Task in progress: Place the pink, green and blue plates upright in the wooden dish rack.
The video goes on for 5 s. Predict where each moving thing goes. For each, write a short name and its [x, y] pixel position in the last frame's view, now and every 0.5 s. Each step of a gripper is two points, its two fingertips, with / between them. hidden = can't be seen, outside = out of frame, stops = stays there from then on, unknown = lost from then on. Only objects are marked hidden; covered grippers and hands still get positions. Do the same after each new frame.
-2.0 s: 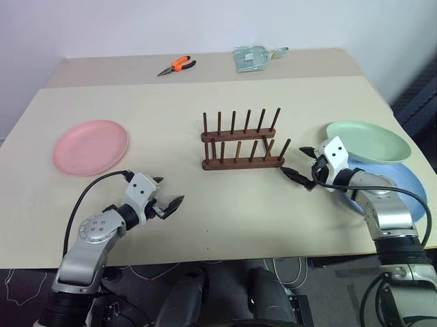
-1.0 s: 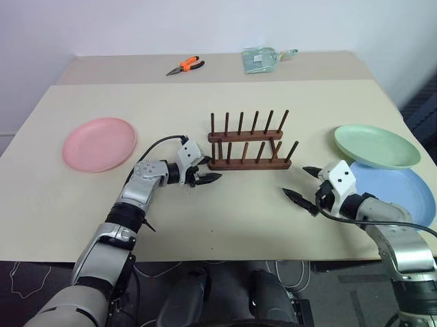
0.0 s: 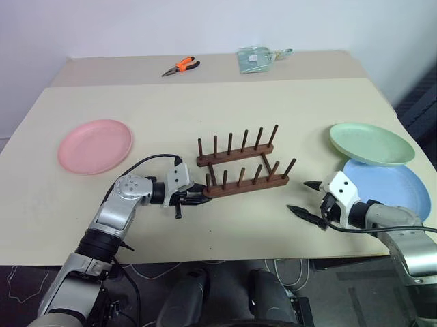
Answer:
wooden dish rack: [242, 166] [242, 165] [237, 166] [242, 163] [244, 144] [239, 144] [244, 144] [243, 144] [242, 144] stops
pink plate: [95, 146] [95, 146] [90, 149] [95, 148] [93, 149] [87, 151] [94, 146] [116, 135] [175, 107] [234, 78] [269, 69]
green plate: [372, 144] [371, 144] [366, 142] [370, 143] [366, 142] [360, 140] [366, 143] [364, 143] stops
blue plate: [386, 191] [386, 191] [380, 187] [385, 190] [382, 189] [375, 186] [381, 191] [379, 190] stops
left gripper: [208, 187]/[212, 199] [208, 186]/[212, 198] [174, 181]/[184, 206] [212, 196]/[218, 206] [200, 168]/[208, 176] [112, 158]/[145, 165] [60, 171]/[69, 161] [86, 164]/[94, 154] [89, 138]/[106, 133] [91, 113]/[117, 112] [119, 141]/[145, 140]
right gripper: [286, 206]/[303, 183] [284, 202]/[301, 179] [284, 206]/[300, 184] [272, 192]/[275, 187] [264, 170]/[268, 166] [240, 201]/[254, 175] [230, 203]/[241, 174] [232, 190]/[246, 164] [241, 155]/[254, 137] [250, 120]/[261, 110] [264, 96]/[278, 92]

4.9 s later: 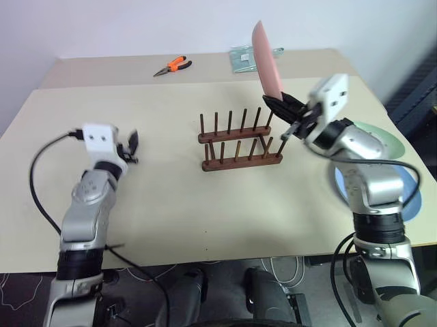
wooden dish rack: [240, 144] [238, 144] [238, 144] [236, 144] [236, 144] stops
pink plate: [268, 65] [274, 83] [278, 106] [284, 114] [287, 116] [287, 115] [277, 115] [269, 114] stops
green plate: [364, 140] [360, 139] [359, 139] [357, 137] [358, 135] [375, 75] [308, 52] [247, 66] [241, 100] [237, 120] [238, 119]
blue plate: [378, 187] [375, 185] [374, 185] [372, 183] [371, 183] [370, 180] stops
left gripper: [107, 133]/[136, 129] [168, 173]/[181, 181] [182, 178]/[195, 187] [190, 181]/[202, 191] [197, 181]/[208, 191] [197, 181]/[209, 192] [195, 181]/[206, 191] [192, 181]/[204, 191] [194, 183]/[206, 192] [197, 184]/[209, 194] [210, 186]/[221, 198]
right gripper: [262, 95]/[277, 91] [273, 96]/[286, 93] [277, 108]/[290, 106] [318, 148]/[332, 131] [341, 151]/[350, 140] [356, 90]/[368, 88] [311, 48]/[326, 49] [258, 49]/[275, 50] [240, 73]/[258, 73] [237, 95]/[254, 91] [281, 141]/[296, 134]

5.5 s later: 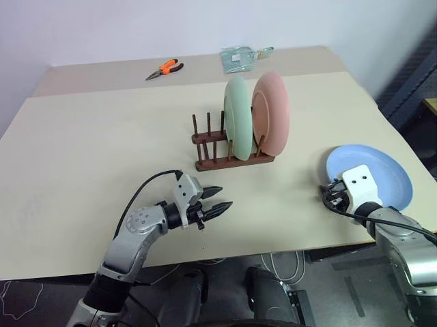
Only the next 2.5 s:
blue plate: [369, 178] [378, 49] [250, 6] [210, 44] [196, 101] [200, 114]
left gripper: [223, 188]/[233, 202] [216, 184]/[226, 197] [207, 183]/[219, 196] [202, 185]/[213, 196] [186, 186]/[197, 197] [185, 187]/[196, 198]
right gripper: [324, 187]/[338, 177] [327, 75]/[338, 68] [244, 9]/[258, 8] [218, 13]/[231, 13] [188, 69]/[200, 69] [191, 74]/[203, 74]

